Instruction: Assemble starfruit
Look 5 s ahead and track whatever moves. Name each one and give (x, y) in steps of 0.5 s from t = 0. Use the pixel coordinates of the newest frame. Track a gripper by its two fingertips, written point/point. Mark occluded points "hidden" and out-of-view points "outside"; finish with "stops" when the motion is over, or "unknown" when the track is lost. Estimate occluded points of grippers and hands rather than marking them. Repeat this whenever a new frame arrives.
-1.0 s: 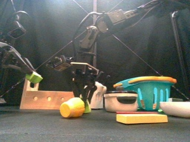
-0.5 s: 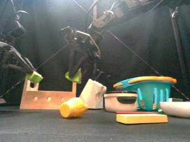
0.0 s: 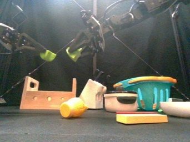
green starfruit half: (48, 56) (55, 39) (57, 31) (58, 26) (58, 24) (58, 23) (57, 22) (56, 22) (55, 23) (54, 26) (54, 30)
green starfruit half: (74, 54) (77, 31) (69, 26) (63, 23) (62, 21) (60, 20) (59, 19) (59, 20) (59, 22) (59, 23) (59, 25)
left gripper: (47, 51)/(44, 53) (53, 34)/(51, 37) (55, 26)/(54, 32) (57, 20)/(55, 27) (57, 18)/(55, 26) (56, 17)/(55, 25) (56, 16)/(54, 24) (55, 17)/(54, 25) (54, 17)/(53, 25) (53, 19)/(52, 28) (53, 23)/(51, 30)
right gripper: (69, 51)/(77, 57) (72, 25)/(76, 35) (63, 19)/(69, 30) (56, 15)/(63, 26) (54, 13)/(61, 25) (52, 11)/(60, 24) (50, 8)/(58, 23) (49, 10)/(58, 25) (48, 12)/(57, 27) (50, 12)/(58, 27) (55, 10)/(61, 23)

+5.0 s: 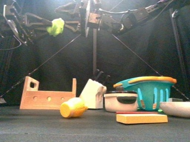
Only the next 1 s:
right gripper: (55, 10)/(61, 23) (56, 17)/(61, 25) (58, 17)/(61, 24)

